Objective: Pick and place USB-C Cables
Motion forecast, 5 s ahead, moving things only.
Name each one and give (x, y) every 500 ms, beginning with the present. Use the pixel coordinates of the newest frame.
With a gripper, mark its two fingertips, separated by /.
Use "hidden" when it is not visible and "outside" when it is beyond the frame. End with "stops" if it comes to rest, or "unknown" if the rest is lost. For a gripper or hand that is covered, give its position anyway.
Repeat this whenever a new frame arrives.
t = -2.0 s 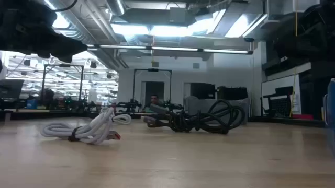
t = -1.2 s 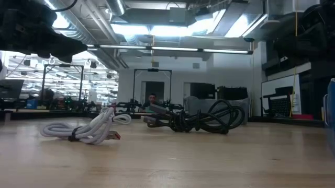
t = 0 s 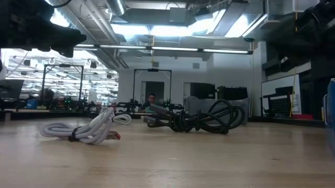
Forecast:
robot's left gripper: (85, 36)/(80, 33) (89, 35)/(85, 28) (96, 9)/(94, 2) (136, 13)/(138, 8) (131, 63)/(134, 61) (126, 95)/(129, 95) (113, 100)/(115, 100) (115, 99)/(113, 100) (117, 99)/(112, 100) (115, 99)/(116, 100) (113, 99)/(117, 100)
robot's right gripper: (272, 44)/(269, 47) (262, 37)/(261, 39) (262, 40)/(261, 42) (262, 40)/(261, 42) (261, 55)/(261, 57) stops

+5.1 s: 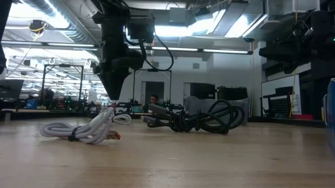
white coiled cable: (110, 117) (110, 117) (111, 117) (111, 115) (125, 98) (193, 58) (208, 91) hidden hidden hidden hidden
robot's left gripper: (114, 99)/(116, 100) (123, 101)/(119, 102) (118, 117)/(114, 118) (112, 127)/(110, 128) (131, 97)/(131, 97) (203, 49)/(203, 49) (217, 84)/(217, 84) (214, 86)/(217, 86) (200, 58)/(202, 57) (130, 31)/(128, 29) (106, 38)/(100, 35)
robot's right gripper: (261, 55)/(260, 57) (261, 55)/(261, 57) (261, 55)/(261, 56) (261, 55)/(261, 56) (261, 55)/(261, 56) (285, 1)/(281, 4) outside/(283, 1) (287, 1)/(283, 4) (285, 7)/(281, 10) (284, 11)/(280, 14) (283, 13)/(279, 17)

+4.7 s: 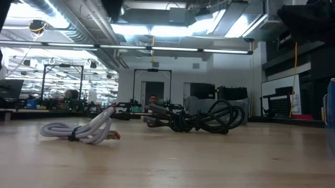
white cable with black strap: (81, 130) (81, 130) (81, 129) (80, 128) (107, 101) (175, 57) (215, 56) (221, 85) hidden hidden hidden
robot's left gripper: (115, 22)/(111, 18) (90, 69)/(78, 67) (83, 113)/(68, 114) (67, 139)/(51, 141) (95, 122)/(95, 122) (174, 59)/(174, 59) (212, 53)/(212, 53) (222, 85)/(223, 85) (212, 93)/(214, 93) (206, 68)/(208, 67) (134, 57)/(130, 54)
robot's right gripper: (284, 11)/(280, 15) (283, 14)/(279, 17) (283, 15)/(279, 18) (282, 22)/(278, 25) (282, 22)/(278, 25) (287, 12)/(283, 15) outside outside outside outside outside

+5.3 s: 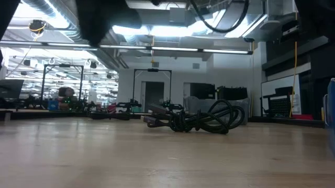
thin black looped cable: hidden hidden hidden hidden (3, 119) (53, 119) (92, 118) (85, 118) (78, 117) stops
robot's left gripper: (92, 45)/(85, 40) outside outside outside outside (92, 107)/(96, 108) (105, 100)/(110, 100) (107, 132)/(112, 132) (62, 121)/(65, 123) (60, 110)/(64, 112) (82, 108)/(86, 109)
robot's right gripper: outside (303, 4)/(297, 8) (303, 8)/(298, 12) (303, 8)/(297, 12) (303, 8)/(297, 11) (303, 8)/(297, 11) (303, 8)/(297, 12) (303, 10)/(297, 14) (303, 11)/(297, 15) (302, 14)/(297, 17) (302, 16)/(296, 19)

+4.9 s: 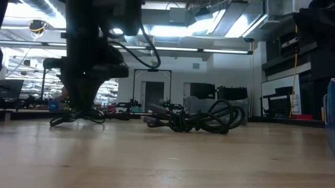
thin black looped cable: (77, 117) (77, 117) (77, 118) (77, 118) (114, 93) (177, 65) (206, 76) (213, 87) hidden hidden hidden
robot's left gripper: (82, 108)/(86, 110) (84, 107)/(88, 109) (76, 112)/(80, 115) (72, 123)/(74, 125) (108, 94)/(108, 95) (188, 61)/(188, 61) (214, 79)/(214, 79) (212, 89)/(214, 89) (208, 87)/(210, 87) (178, 69)/(178, 69) (133, 78)/(132, 78)
robot's right gripper: (302, 15)/(296, 19) (302, 16)/(296, 20) (302, 17)/(296, 21) (302, 18)/(296, 21) (302, 19)/(296, 22) (306, 4)/(300, 8) outside/(302, 3) outside/(302, 4) (309, 1)/(302, 5) (308, 1)/(302, 5) outside

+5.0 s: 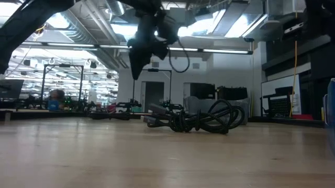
black bundled cable: (109, 115) (109, 115) (109, 115) (109, 115) (109, 115) (109, 115) (109, 115) (109, 115) (109, 115) (109, 114) (162, 72)
robot's left gripper: (134, 78)/(133, 77) (120, 81)/(121, 80) (117, 96)/(120, 95) (130, 90)/(132, 89) (107, 97)/(108, 98) (112, 102)/(113, 102) (107, 105)/(107, 105) (115, 105)/(115, 106) (109, 116)/(108, 118) (109, 119)/(109, 119) (161, 77)/(162, 77)

